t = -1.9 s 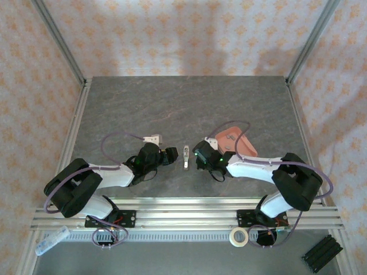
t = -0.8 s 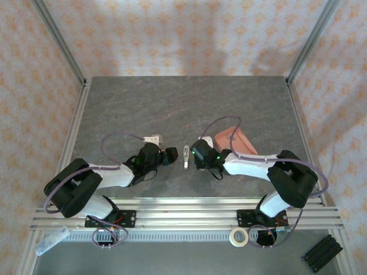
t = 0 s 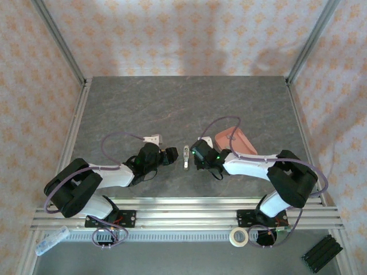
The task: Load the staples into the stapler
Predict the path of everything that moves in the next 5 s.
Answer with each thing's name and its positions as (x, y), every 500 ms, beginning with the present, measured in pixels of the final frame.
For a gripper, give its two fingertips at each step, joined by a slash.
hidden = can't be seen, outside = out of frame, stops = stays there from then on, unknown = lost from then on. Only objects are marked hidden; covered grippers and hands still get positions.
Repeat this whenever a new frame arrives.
robot's right gripper: (200, 159)/(203, 158) (200, 159)/(203, 159) (201, 161)/(204, 160) (201, 158)/(204, 158) (201, 160)/(204, 160) (200, 160)/(203, 160) (199, 160)/(202, 160) (198, 160)/(202, 160) (201, 155)/(204, 155) (217, 164)/(221, 164) (214, 169)/(219, 170)

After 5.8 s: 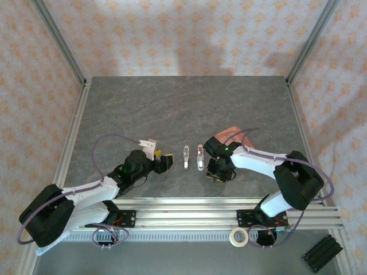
robot's left gripper: (161, 151)/(172, 155) (161, 153)/(172, 156) (161, 152)/(172, 156) (173, 139)/(182, 152) (187, 144)/(190, 158) (191, 147)/(192, 160) (192, 148)/(193, 158) (193, 150)/(193, 156) (194, 159)/(193, 164) (186, 174)/(184, 178) (195, 177)/(192, 182)
robot's right gripper: (211, 176)/(217, 179) (210, 177)/(215, 178) (210, 176)/(213, 176) (203, 154)/(205, 155) (195, 151)/(197, 151) (191, 151)/(193, 152) (190, 151)/(192, 151) (190, 152)/(192, 152) (210, 134)/(216, 137) (227, 140)/(234, 146) (236, 145)/(243, 151)

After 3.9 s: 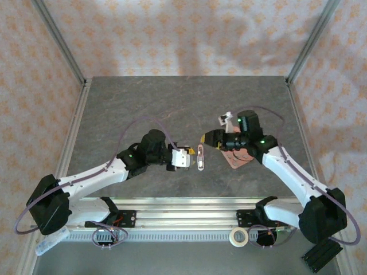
robot's left gripper: (194, 154)/(194, 160) (186, 171)/(185, 176) (192, 178)/(190, 182) (199, 179)/(196, 183) (200, 179)/(198, 184) (202, 176)/(198, 185) (193, 158)/(196, 172) (165, 149)/(179, 159) (160, 148)/(175, 157) stops
robot's right gripper: (202, 140)/(207, 142) (225, 138)/(232, 144) (235, 144)/(242, 150) (236, 146)/(244, 152) (237, 146)/(244, 153) (237, 147)/(244, 154) (229, 154)/(238, 159) (209, 165)/(219, 168) (200, 176)/(208, 178) (201, 178)/(206, 179) (201, 179)/(205, 180)

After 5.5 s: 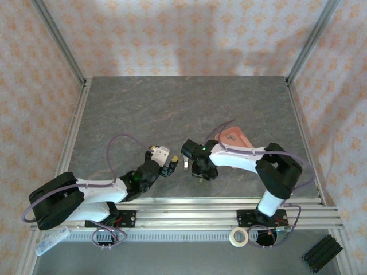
robot's right gripper: (202, 175)/(204, 176) (202, 155)/(204, 155) (200, 155)/(202, 155) (200, 157)/(202, 157) (201, 159)/(203, 159) stops

